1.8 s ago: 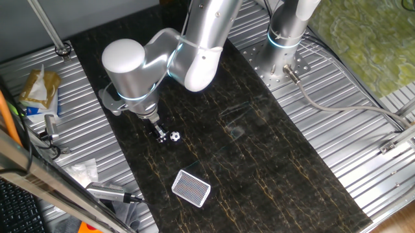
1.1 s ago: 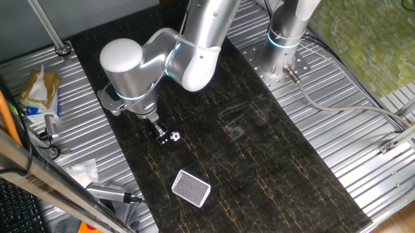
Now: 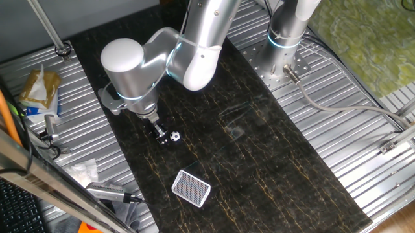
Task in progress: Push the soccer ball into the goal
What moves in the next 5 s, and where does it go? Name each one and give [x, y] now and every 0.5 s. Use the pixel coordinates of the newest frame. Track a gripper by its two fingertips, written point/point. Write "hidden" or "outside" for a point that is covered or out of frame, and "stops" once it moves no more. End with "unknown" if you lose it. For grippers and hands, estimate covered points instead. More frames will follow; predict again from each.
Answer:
small black-and-white soccer ball: [174, 136] [174, 136] [175, 136] [177, 137] [177, 138] [181, 144] [187, 152] stops
gripper: [162, 142]/[156, 134] [162, 141]/[156, 134] [171, 136]/[165, 129] [177, 137]/[171, 130] [178, 142]/[173, 135] [181, 148]/[177, 140] [184, 150]/[180, 142] [185, 148]/[183, 144] [187, 150]/[183, 142] [185, 144]/[182, 138] [183, 142]/[181, 139]

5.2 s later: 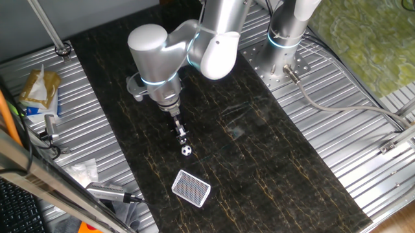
small black-and-white soccer ball: [187, 150] [188, 153] [190, 159] [191, 161] [189, 161] [190, 165] [193, 171] [195, 177] [194, 177] stops
gripper: [183, 143]/[181, 140] [182, 147]/[182, 147] [185, 154]/[185, 154] [184, 148]/[184, 148] [187, 151]/[187, 151] [189, 158]/[189, 158] [188, 155]/[188, 155] [188, 156]/[188, 156] [189, 156]/[189, 156] [191, 157]/[191, 157] [192, 161]/[192, 161]

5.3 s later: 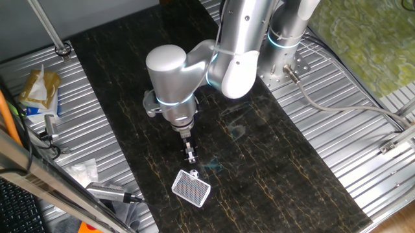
small black-and-white soccer ball: [194, 175] [192, 174] [191, 174] [191, 174] [191, 174] [191, 174] [190, 175] [187, 179] [183, 182] [180, 185] [180, 186]
gripper: [193, 162]/[193, 162] [194, 161]/[194, 161] [194, 161]/[194, 161] [193, 161]/[193, 161] [193, 160]/[193, 160] [195, 159]/[195, 159] [197, 165]/[197, 165] [197, 171]/[197, 171] [191, 178]/[191, 178] [195, 174]/[195, 174] [196, 168]/[196, 168]

